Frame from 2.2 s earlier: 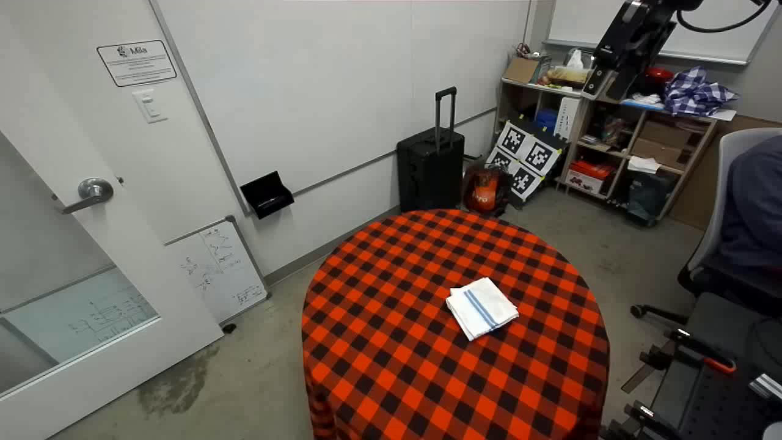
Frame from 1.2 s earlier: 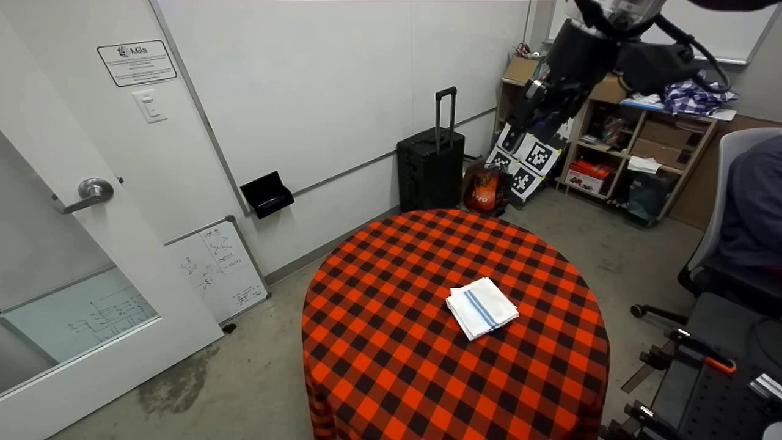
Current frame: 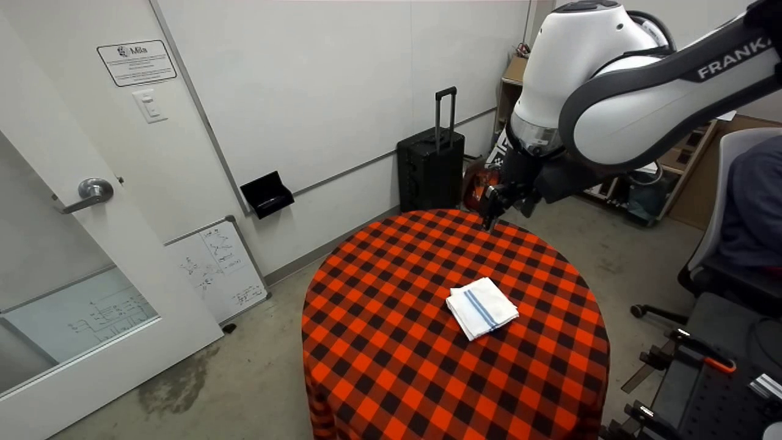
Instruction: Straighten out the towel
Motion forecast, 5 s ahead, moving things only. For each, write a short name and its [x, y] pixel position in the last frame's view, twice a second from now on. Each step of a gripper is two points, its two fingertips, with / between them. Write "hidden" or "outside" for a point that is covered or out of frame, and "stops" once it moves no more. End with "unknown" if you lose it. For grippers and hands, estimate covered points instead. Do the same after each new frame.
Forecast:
gripper: [523, 214]/[488, 228] [524, 212]/[488, 225] [521, 227]/[486, 241] [499, 275]/[465, 287] [482, 294]/[449, 302] [477, 298]/[445, 304] [475, 304]/[445, 312] [469, 298]/[440, 305] [468, 297]/[440, 304] [457, 300]/[440, 305] [450, 301]/[449, 301]

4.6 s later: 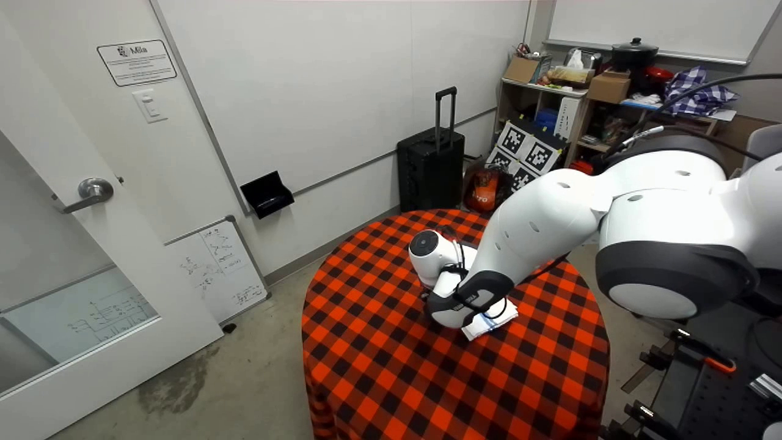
white towel with blue stripes: [481, 308] [481, 308] [474, 306] [465, 304] [456, 302] [437, 295] [419, 287] [401, 281] [381, 279] [366, 259] [367, 218]
gripper: [456, 301]/[442, 305] [450, 300]/[449, 301] [439, 297]/[438, 298] [426, 283]/[425, 283] [413, 270]/[411, 270] [394, 254]/[392, 254] [376, 227]/[375, 227] [365, 214]/[363, 214] [355, 201]/[353, 200] [346, 173]/[345, 173] [364, 107]/[363, 107]

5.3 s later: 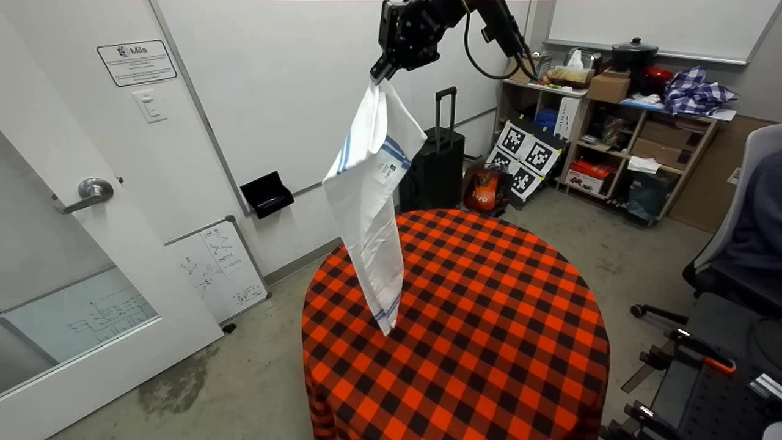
white towel with blue stripes: [373, 193] [413, 157] [499, 134] [595, 157] [612, 191] [565, 219] [528, 257] [494, 301] [477, 319] [463, 339] [451, 354]
gripper: [377, 82]/[376, 81] [428, 40]/[426, 39] [533, 21]/[532, 20] [638, 63]/[637, 62] [635, 103]/[634, 102] [573, 136]/[571, 136] [504, 204]/[503, 205] [462, 243]/[461, 244] [432, 262]/[431, 263] [415, 304]/[401, 308] [410, 310]/[377, 317]

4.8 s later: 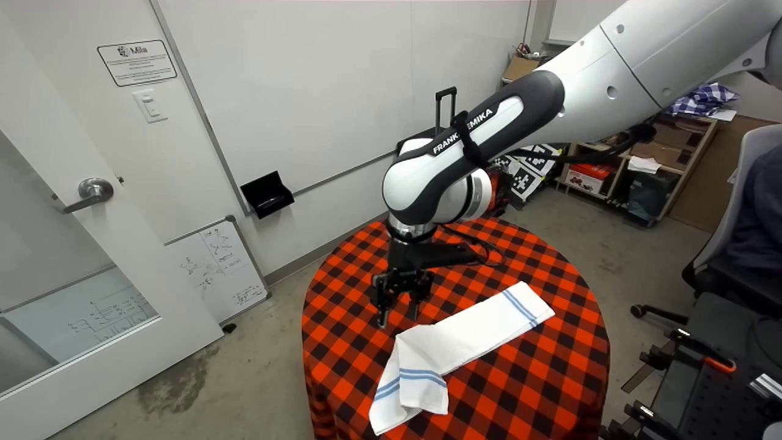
gripper: [411, 319]/[385, 325] [426, 292]/[395, 301] [476, 276]/[448, 286] [477, 283]/[446, 289] [468, 318]/[434, 324] [453, 353]/[418, 363] [438, 370]/[403, 380] [425, 381]/[389, 391] [408, 397]/[385, 404] [388, 397]/[386, 398] [364, 378]/[363, 378]

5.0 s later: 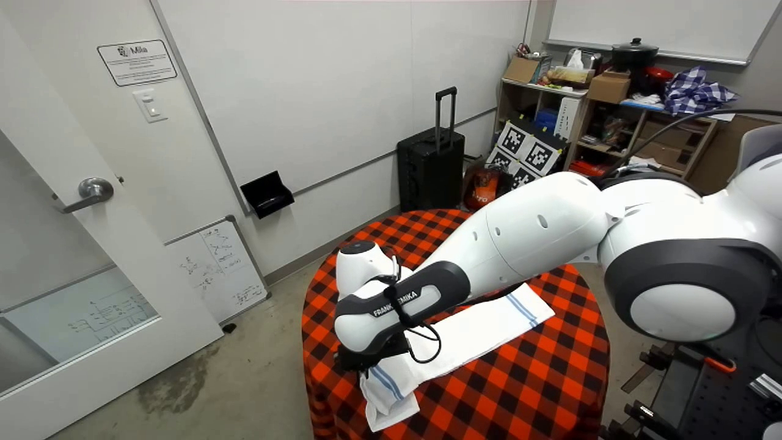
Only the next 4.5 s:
gripper: [364, 378]/[363, 378] [354, 373]/[354, 373] [349, 372]/[349, 372] [350, 367]/[334, 372] [351, 354]/[316, 365] [352, 331]/[318, 342] [388, 301]/[360, 313] [429, 291]/[403, 303] [460, 276]/[437, 290] [476, 266]/[458, 281]

